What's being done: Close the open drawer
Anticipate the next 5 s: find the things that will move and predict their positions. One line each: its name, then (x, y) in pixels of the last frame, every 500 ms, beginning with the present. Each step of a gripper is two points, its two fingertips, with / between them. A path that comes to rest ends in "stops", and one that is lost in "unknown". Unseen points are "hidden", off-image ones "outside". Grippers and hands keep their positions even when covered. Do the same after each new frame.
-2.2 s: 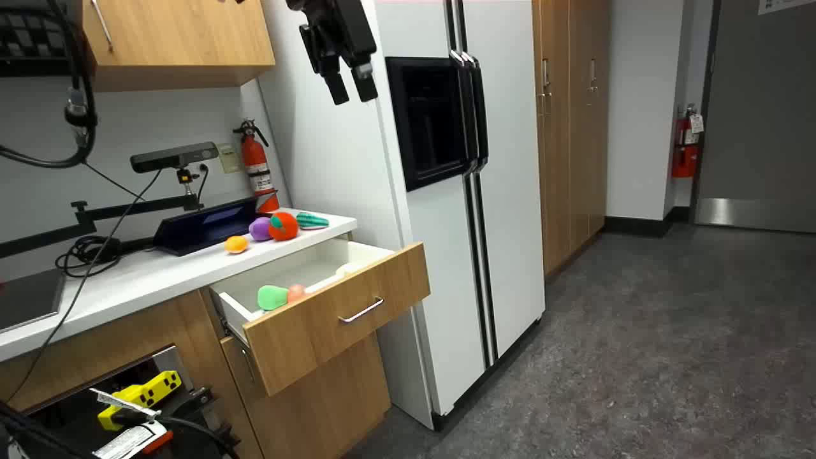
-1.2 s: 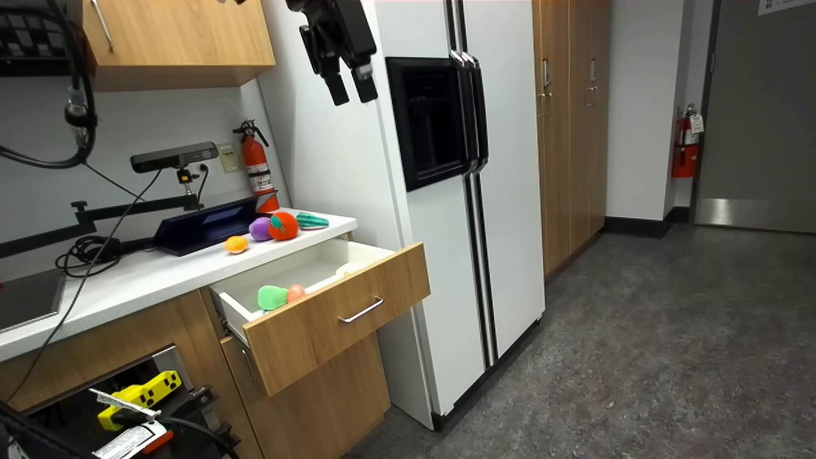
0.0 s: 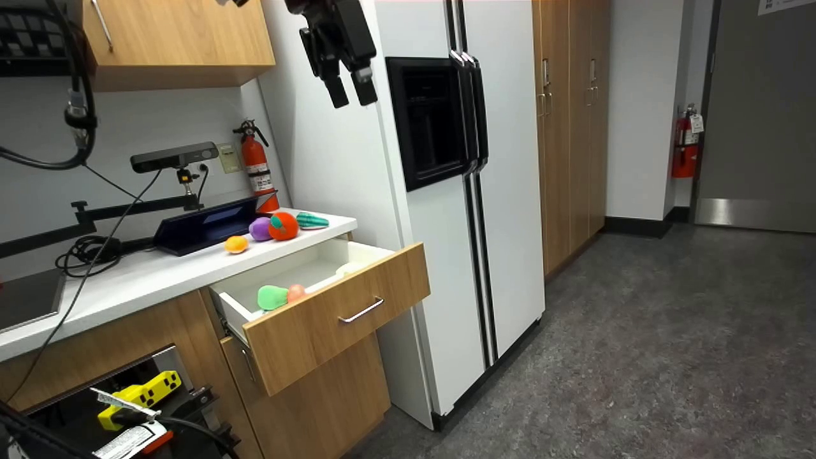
gripper: (370, 103)/(344, 107) (387, 133)/(360, 132) (384, 160)/(356, 158) (369, 210)/(342, 203) (368, 224)/(341, 215) (370, 246)/(339, 237) (371, 253)/(340, 242) (384, 269)/(353, 258) (389, 295)/(360, 283) (387, 300)/(358, 288) (385, 302)/(355, 291)

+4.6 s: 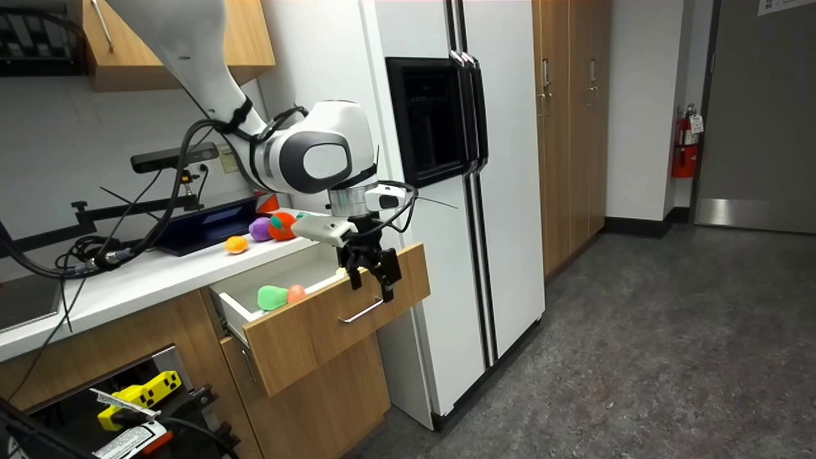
wooden drawer with metal handle: (324, 306) (324, 306) (320, 304) (315, 302) (303, 295) (289, 287) (280, 283) stops
light green plush pear: (273, 298) (273, 298) (270, 297) (266, 295) (257, 289) (249, 284) hidden hidden hidden hidden hidden
peach-colored toy fruit: (296, 295) (296, 295) (293, 293) (289, 290) (279, 285) (270, 280) hidden hidden hidden hidden hidden
gripper: (387, 300)/(358, 288) (383, 303)/(353, 292) (377, 309)/(356, 298) (356, 294)/(351, 290) (333, 286)/(333, 286) (298, 292)/(297, 292) (274, 284)/(274, 284) (269, 275)/(269, 275) (278, 270)/(278, 270) (288, 237)/(288, 237) (288, 213)/(287, 213)

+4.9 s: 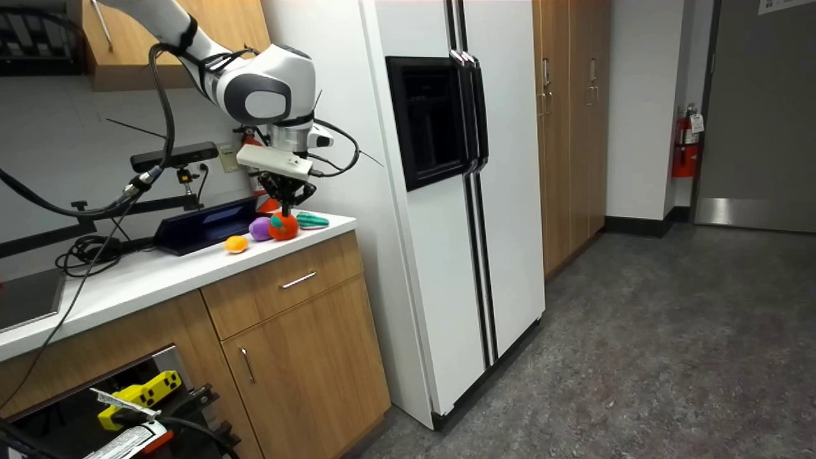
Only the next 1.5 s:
gripper: (287, 215)/(287, 215) (299, 201)/(285, 199) (316, 188)/(281, 185) (319, 183)/(281, 180)

